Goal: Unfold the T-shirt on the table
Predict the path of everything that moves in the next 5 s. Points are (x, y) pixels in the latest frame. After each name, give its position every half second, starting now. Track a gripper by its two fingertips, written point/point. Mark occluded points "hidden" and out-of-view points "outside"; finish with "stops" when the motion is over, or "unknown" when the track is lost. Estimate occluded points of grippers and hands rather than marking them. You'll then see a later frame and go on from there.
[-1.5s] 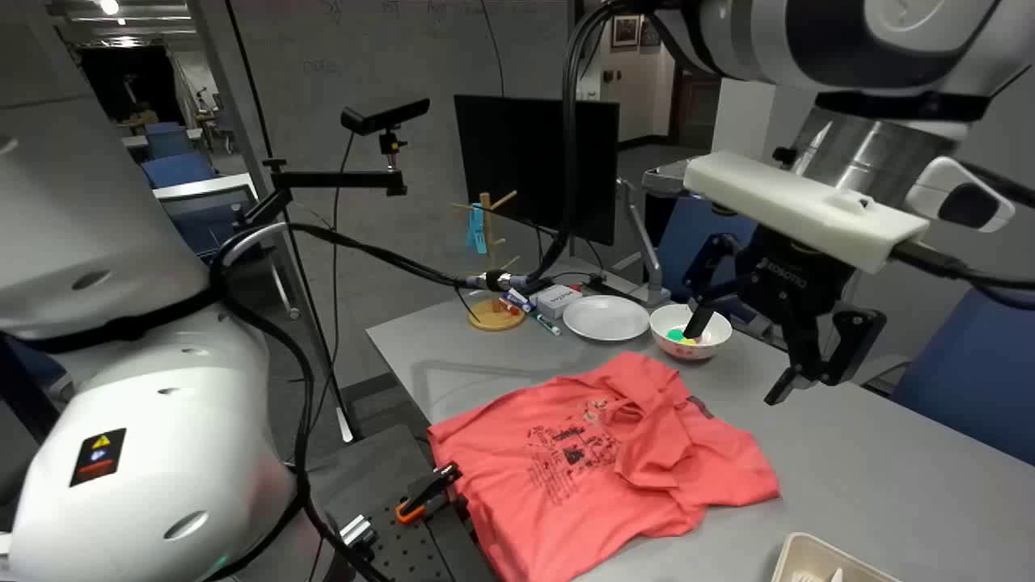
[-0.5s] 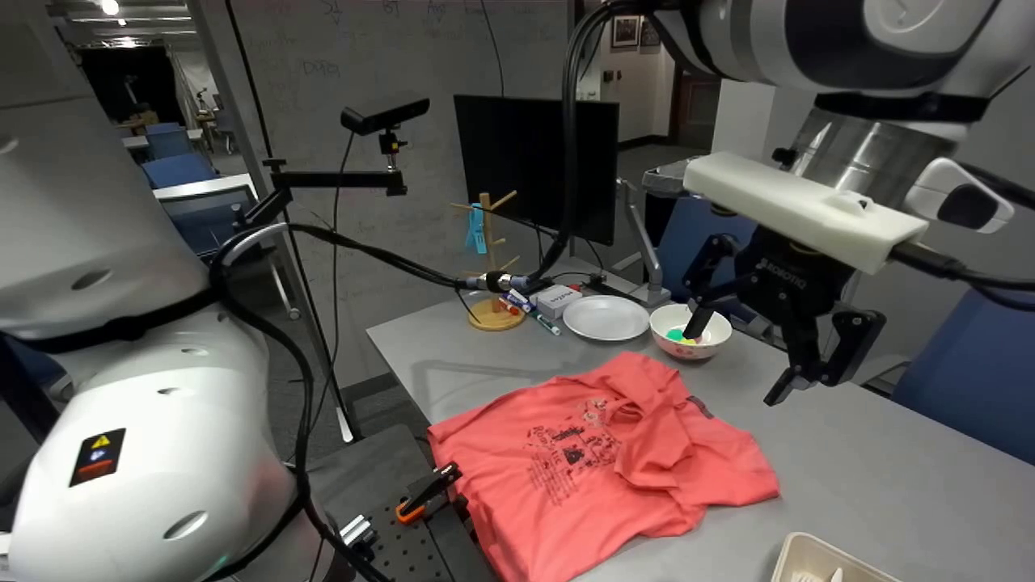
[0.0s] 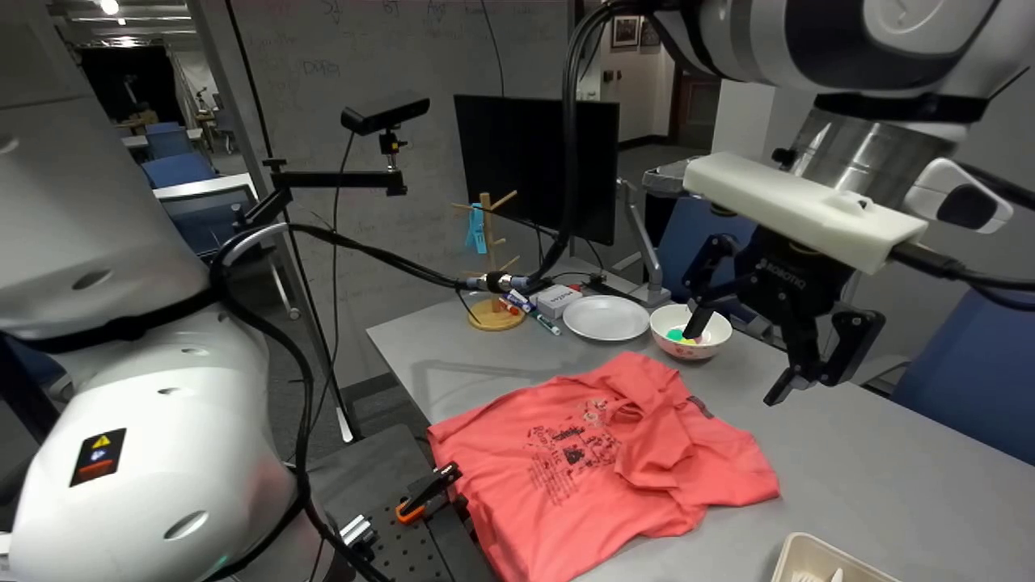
gripper: (774, 403)/(696, 343) (774, 403)/(696, 343) (782, 397)/(704, 346) (767, 398)/(694, 363) (741, 409)/(675, 376) (736, 414)/(671, 381) (705, 450)/(643, 421) (690, 455)/(631, 435) (677, 453)/(620, 435) (681, 464)/(624, 449) (664, 479)/(610, 468)

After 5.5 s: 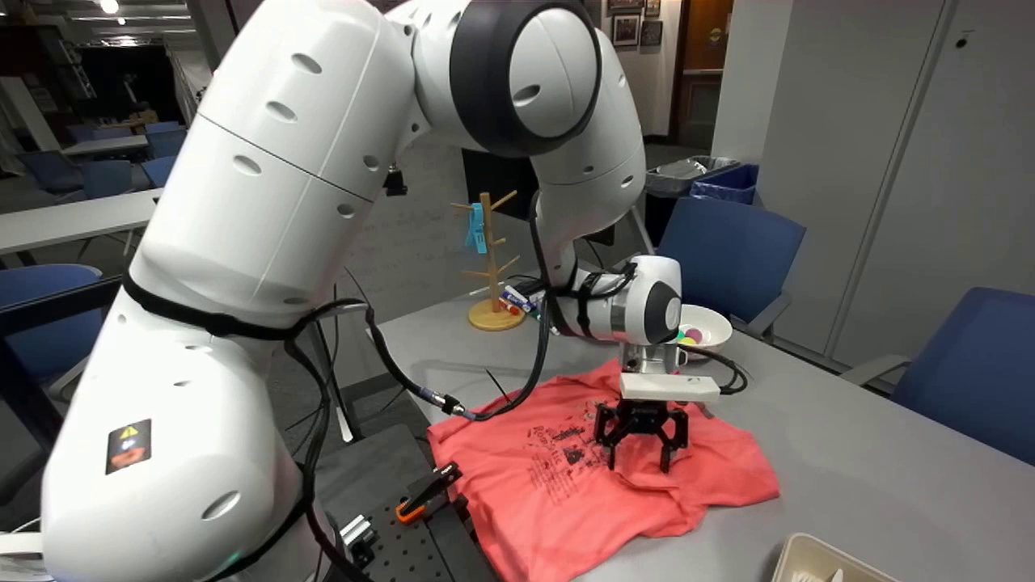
gripper: (663, 470)/(614, 468) (654, 475)/(623, 475) (640, 478)/(638, 478) (629, 437)/(627, 437) (590, 396)/(589, 397) (562, 378)/(561, 379) (536, 360)/(534, 361) (510, 351)/(508, 352) (489, 354)/(488, 355) (477, 354)/(476, 354) (483, 355)/(474, 361)

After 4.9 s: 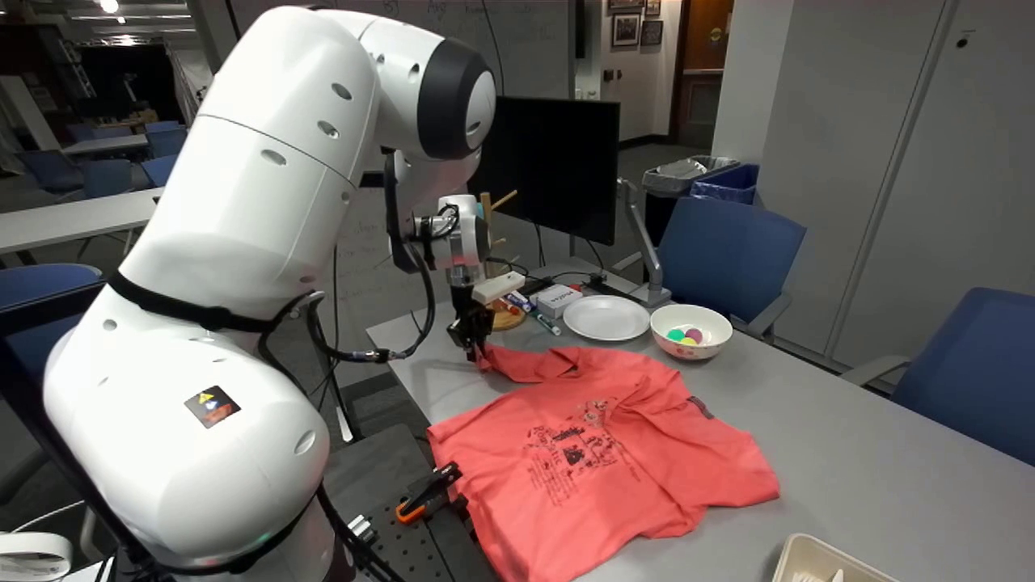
gripper: (482, 354)/(474, 359) (496, 360)/(473, 370) (518, 360)/(492, 370) (519, 361)/(492, 372) (510, 399)/(478, 408) (486, 453)/(444, 463) (485, 455)/(441, 465) (485, 455)/(441, 465) (485, 455)/(441, 465) (485, 466)/(437, 476) (488, 470)/(439, 479)

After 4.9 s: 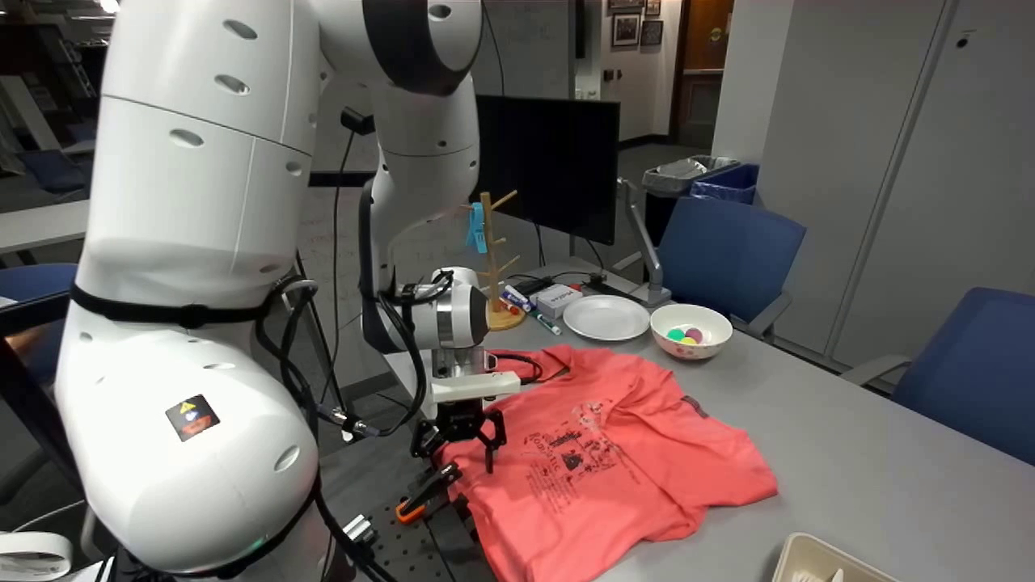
gripper: (488, 470)/(439, 479) (492, 469)/(442, 478) (512, 478)/(459, 480) (511, 487)/(461, 478) (529, 469)/(481, 458) (534, 471)/(487, 460) (610, 463)/(558, 456) (606, 466)/(553, 460) (607, 403)/(559, 401) (614, 357)/(570, 351) (617, 362)/(573, 356)

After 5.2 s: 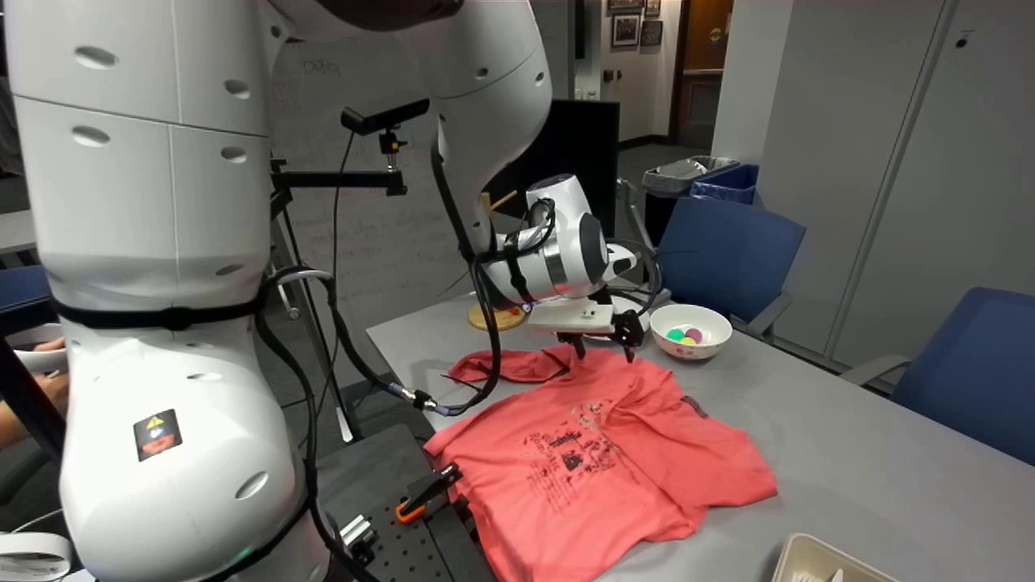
gripper: (627, 359)/(583, 356) (647, 358)/(604, 356) (645, 377)/(603, 374) (653, 388)/(612, 385) (649, 393)/(627, 392) (642, 394)/(641, 394) (678, 398)/(677, 398) (729, 407)/(727, 407) (728, 410)/(726, 410) (846, 508)/(843, 507) outside

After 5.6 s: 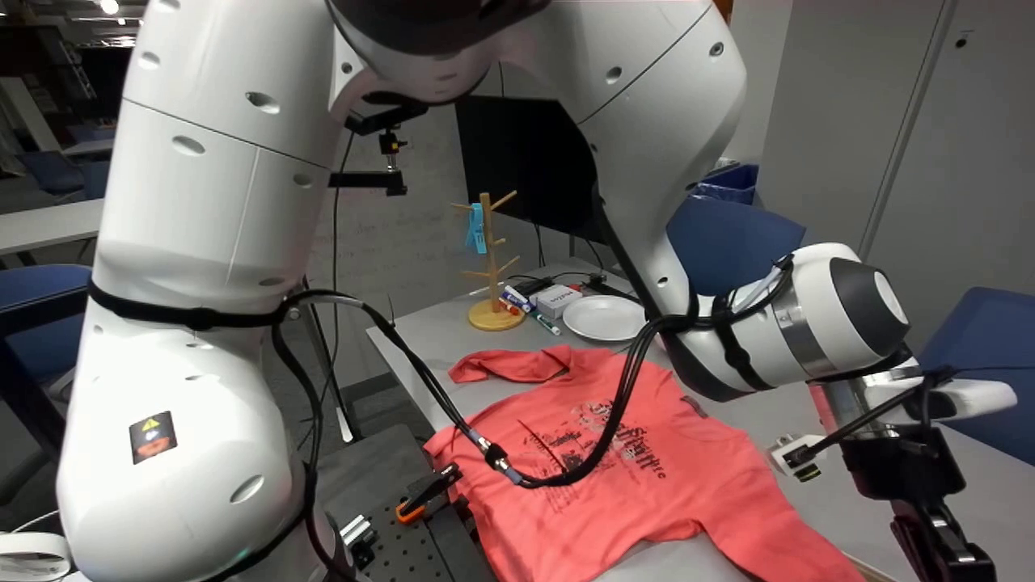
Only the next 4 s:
gripper: outside outside outside/(943, 565) (964, 466)/(889, 440) (814, 384)/(760, 357) (665, 380)/(630, 353) (621, 341)/(588, 319) (617, 327)/(583, 306) (618, 328)/(583, 306)

